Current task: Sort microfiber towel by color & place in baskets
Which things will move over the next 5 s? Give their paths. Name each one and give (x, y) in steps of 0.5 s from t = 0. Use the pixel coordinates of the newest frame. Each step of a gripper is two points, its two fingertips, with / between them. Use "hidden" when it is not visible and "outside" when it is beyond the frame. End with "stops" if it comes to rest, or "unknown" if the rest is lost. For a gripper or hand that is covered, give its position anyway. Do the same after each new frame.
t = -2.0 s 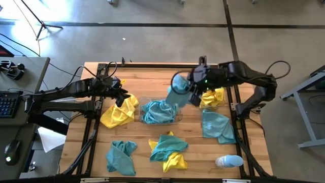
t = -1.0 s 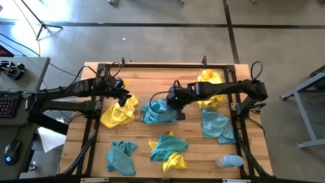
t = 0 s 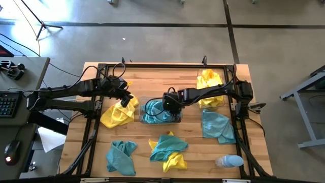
yellow microfiber towel: (120, 112) (120, 112) (120, 112) (120, 112) (120, 112) (120, 112) (120, 111) (124, 102) (137, 87) (160, 87) (179, 89)
robot's left gripper: (131, 94)/(133, 97) (131, 94)/(133, 97) (131, 94)/(133, 97) (131, 94)/(133, 97) (123, 101)/(126, 104) (119, 104)/(122, 108) (120, 111)/(122, 113) (121, 99)/(121, 99) (134, 83)/(134, 83) (161, 82)/(161, 82) (179, 84)/(179, 84)
robot's right gripper: (170, 111)/(170, 111) (169, 112)/(169, 110) (168, 109)/(169, 104) (174, 107)/(176, 102) (184, 107)/(187, 105) (183, 106)/(186, 104) (183, 106)/(186, 104) (190, 104)/(192, 101) (189, 94)/(190, 90) (182, 84)/(184, 78) (179, 89)/(181, 78)

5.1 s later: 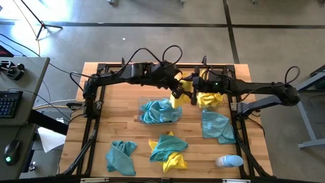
yellow microfiber towel: (181, 89) (181, 89) (181, 90) (185, 89) (189, 88) (195, 88) (204, 89) (210, 89) (211, 90) (212, 93) (212, 93)
robot's left gripper: (181, 83)/(181, 83) (182, 82)/(182, 82) (180, 78)/(181, 78) (175, 74)/(178, 78) (163, 83)/(165, 87) (141, 90)/(142, 94) (127, 94)/(128, 97) (127, 95)/(128, 98) (126, 95)/(128, 97) stops
robot's right gripper: (178, 90)/(179, 80) (178, 87)/(179, 82) (179, 87)/(179, 85) (180, 88)/(180, 87) (186, 87)/(186, 87) (197, 79)/(197, 79) (216, 76)/(216, 76) (207, 76)/(207, 76) (202, 79)/(202, 79) (201, 87)/(201, 87) (200, 87)/(201, 87)

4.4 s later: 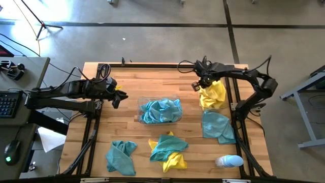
robot's right gripper: (202, 86)/(202, 86) (200, 87)/(200, 87) (203, 82)/(206, 80) (209, 82)/(212, 80) (206, 89)/(209, 88) (205, 88)/(209, 86) (209, 82)/(215, 80) (208, 87)/(211, 86) (209, 92)/(210, 92) (210, 87)/(214, 86) (209, 81)/(213, 79)

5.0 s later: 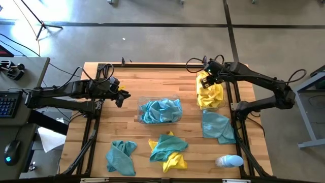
teal microfiber towel: (121, 158) (121, 158) (121, 158) (121, 158) (121, 158) (121, 158) (121, 158) (121, 158) (122, 158) (124, 157) (126, 150)
robot's left gripper: (129, 93)/(130, 95) (129, 93)/(130, 95) (129, 93)/(130, 95) (129, 93)/(130, 95) (128, 91)/(130, 94) (134, 99)/(135, 101) (137, 117)/(137, 117) (126, 137)/(127, 137) (113, 151)/(118, 152) (117, 156)/(123, 157) (124, 151)/(124, 151)
robot's right gripper: (209, 81)/(213, 79) (206, 84)/(207, 84) (206, 88)/(206, 88) (208, 81)/(212, 80) (200, 87)/(201, 86) (194, 107)/(195, 107) (195, 119)/(195, 119) (196, 121)/(196, 121) stops

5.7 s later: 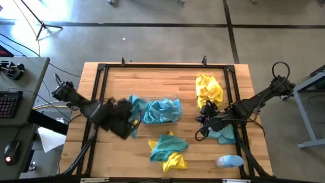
teal microfiber towel: (135, 113) (151, 93) (155, 100) (156, 108) stops
robot's left gripper: (130, 111)/(131, 111) (147, 90)/(147, 90) (152, 106)/(152, 106) (150, 113)/(150, 113) (149, 112)/(149, 112) (149, 110)/(150, 112) (148, 108)/(149, 113) (147, 104)/(148, 109) (141, 99)/(142, 105) (129, 100)/(131, 105) (125, 101)/(126, 106)
robot's right gripper: (195, 120)/(195, 120) (194, 115)/(194, 115) (194, 115)/(194, 115) (194, 115)/(194, 115) (193, 115)/(193, 115) (192, 116)/(192, 116) (192, 114)/(192, 114) (184, 112)/(184, 112) (162, 110)/(162, 110) (149, 111)/(149, 111) (152, 112)/(152, 112)

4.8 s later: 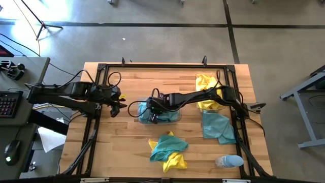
teal microfiber towel: (167, 147) (167, 147) (167, 147) (167, 147) (167, 147) (167, 147) (167, 147) (167, 147) (168, 139) (166, 126) (168, 144)
yellow microfiber towel: (169, 154) (169, 154) (169, 154) (169, 154) (169, 154) (169, 154) (169, 154) (169, 154) (171, 153) (172, 147) (171, 151)
robot's left gripper: (125, 101)/(127, 106) (125, 102)/(126, 106) (125, 102)/(127, 106) (127, 101)/(129, 106) (129, 106)/(130, 110) (135, 113)/(136, 118) (136, 117)/(137, 121) (136, 117)/(137, 122) (130, 113)/(131, 118) (124, 108)/(123, 113) (121, 108)/(121, 113)
robot's right gripper: (152, 110)/(152, 110) (152, 112)/(152, 112) (153, 111)/(153, 111) (168, 112)/(170, 108) (183, 126)/(185, 122) (183, 147)/(184, 143) (174, 147)/(175, 143) (175, 147)/(175, 145) (174, 138)/(174, 138) (169, 123)/(169, 123) (177, 146)/(177, 146)

